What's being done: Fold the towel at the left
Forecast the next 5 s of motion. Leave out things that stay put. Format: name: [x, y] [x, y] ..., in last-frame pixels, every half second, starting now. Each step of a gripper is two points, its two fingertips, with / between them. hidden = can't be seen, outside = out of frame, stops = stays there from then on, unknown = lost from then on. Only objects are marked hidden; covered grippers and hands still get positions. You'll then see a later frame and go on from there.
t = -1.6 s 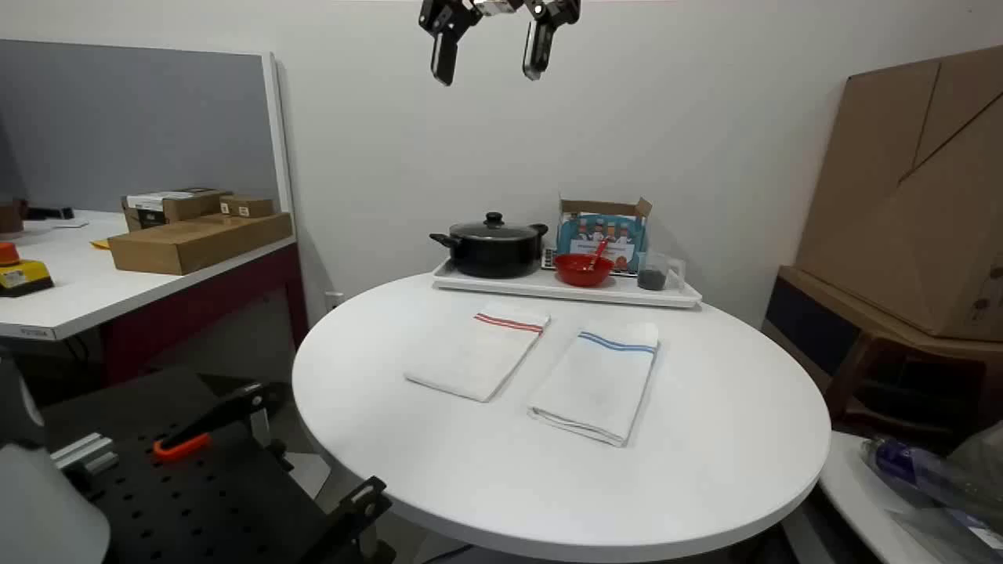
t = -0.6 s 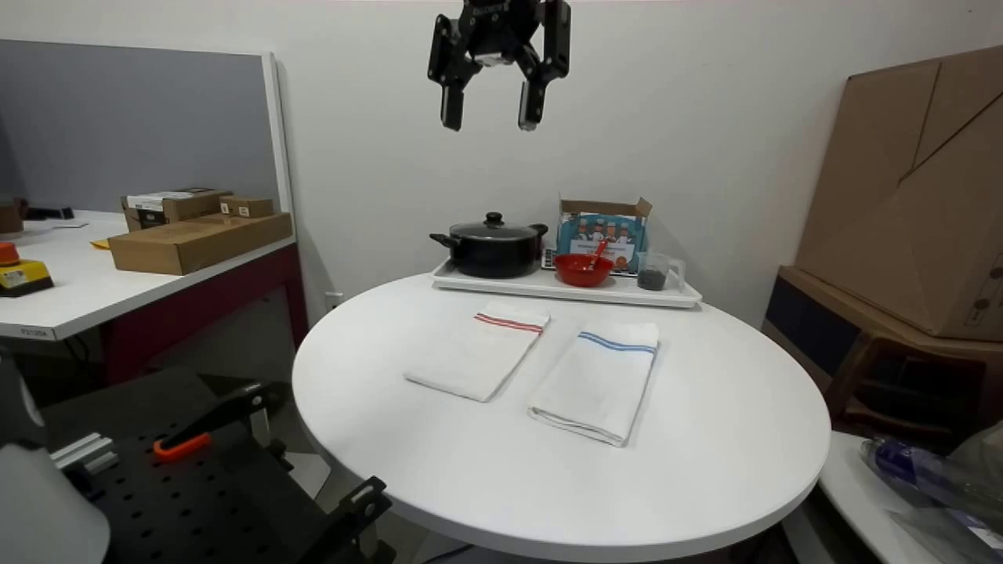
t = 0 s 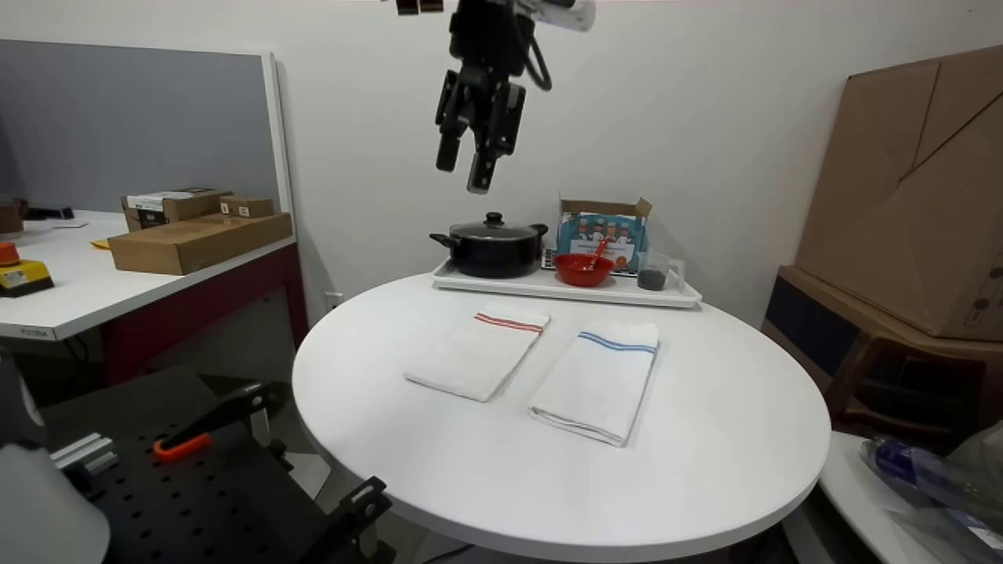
white towel with red stripes: [480, 351] [480, 351] [480, 351] [480, 351] [480, 351] [480, 351] [480, 351] [480, 351] [470, 360] [458, 368] [451, 368]
gripper: [479, 195]/[449, 175] [474, 278]/[471, 243] [478, 319]/[493, 282] [451, 419]/[484, 381] [447, 425]/[481, 389] [439, 401]/[467, 366] [444, 389]/[461, 366] [450, 386]/[452, 382] [445, 389]/[447, 385] [406, 411]/[408, 407] [419, 383]/[421, 379]

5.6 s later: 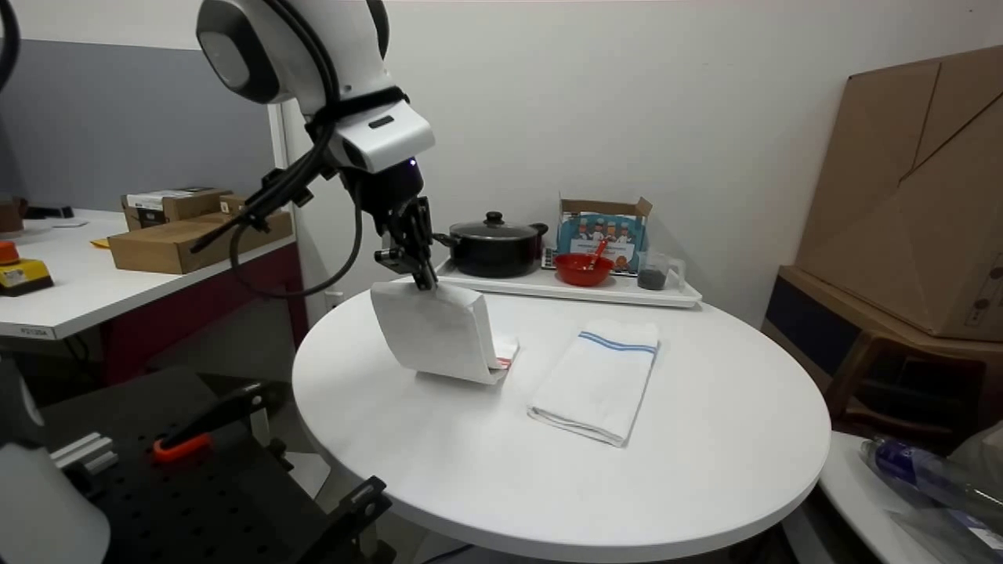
white towel with red stripes: [442, 337] [451, 352] [461, 367] [474, 373] [496, 334] [498, 327] [497, 326] [496, 340] [489, 345] [492, 357] [492, 357]
gripper: [430, 291]/[431, 287] [451, 289]/[452, 286] [484, 341]/[485, 338] [499, 332]/[500, 329] [509, 275]/[509, 273] [494, 236]/[493, 234] [501, 262]/[501, 261] [495, 285]/[495, 284] [476, 296]/[475, 295] [478, 295]/[472, 289] [481, 296]/[467, 290]

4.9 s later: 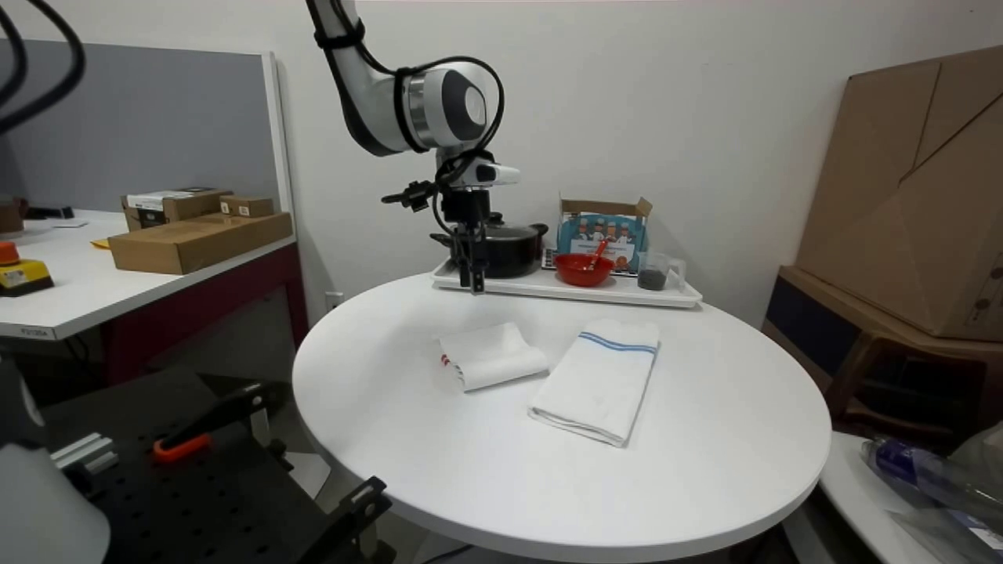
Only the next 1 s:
gripper: [479, 294]/[469, 286] [498, 296]/[471, 296] [500, 298]/[458, 285]

